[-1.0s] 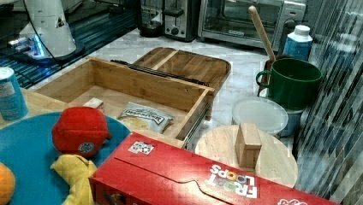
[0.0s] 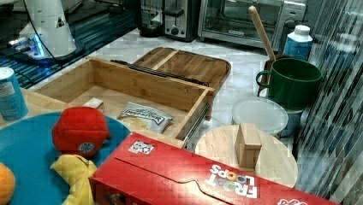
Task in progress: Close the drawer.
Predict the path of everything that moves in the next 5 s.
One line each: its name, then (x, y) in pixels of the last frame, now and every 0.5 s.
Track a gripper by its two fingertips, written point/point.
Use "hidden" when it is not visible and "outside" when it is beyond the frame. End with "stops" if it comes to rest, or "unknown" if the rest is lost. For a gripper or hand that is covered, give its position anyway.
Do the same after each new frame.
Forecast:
wooden drawer with black handle: (128, 106) (128, 106) (128, 106) (128, 106) (128, 106) (128, 106) (128, 106) (128, 106) (122, 112) (114, 120) (100, 133)
robot gripper: outside outside outside outside outside (175, 63)/(185, 55) (176, 67)/(182, 62) (176, 72)/(179, 69) (166, 78)/(168, 76) (154, 85)/(156, 83) (141, 96)/(144, 94)

